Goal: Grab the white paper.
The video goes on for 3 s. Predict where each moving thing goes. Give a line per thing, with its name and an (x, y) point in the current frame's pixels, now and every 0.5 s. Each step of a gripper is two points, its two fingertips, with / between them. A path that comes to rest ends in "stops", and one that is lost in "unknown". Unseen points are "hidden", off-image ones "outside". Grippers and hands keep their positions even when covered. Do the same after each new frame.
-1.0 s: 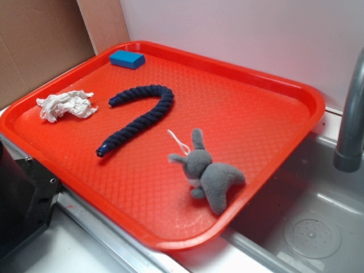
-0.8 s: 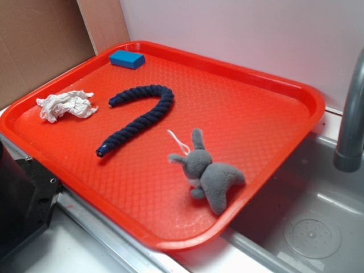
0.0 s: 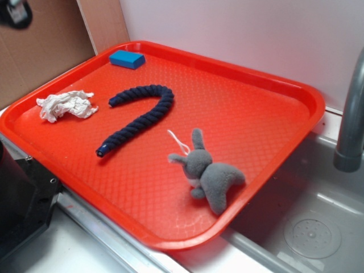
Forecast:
crumpled white paper: (67, 105) (67, 105) (67, 105) (77, 102) (92, 89) (86, 91) (86, 68)
robot's right gripper: outside/(15, 18) outside/(17, 67) (20, 89)/(52, 95) (53, 101)/(81, 107) (68, 99)/(81, 101) (65, 100)/(73, 103) (62, 63)/(70, 66)

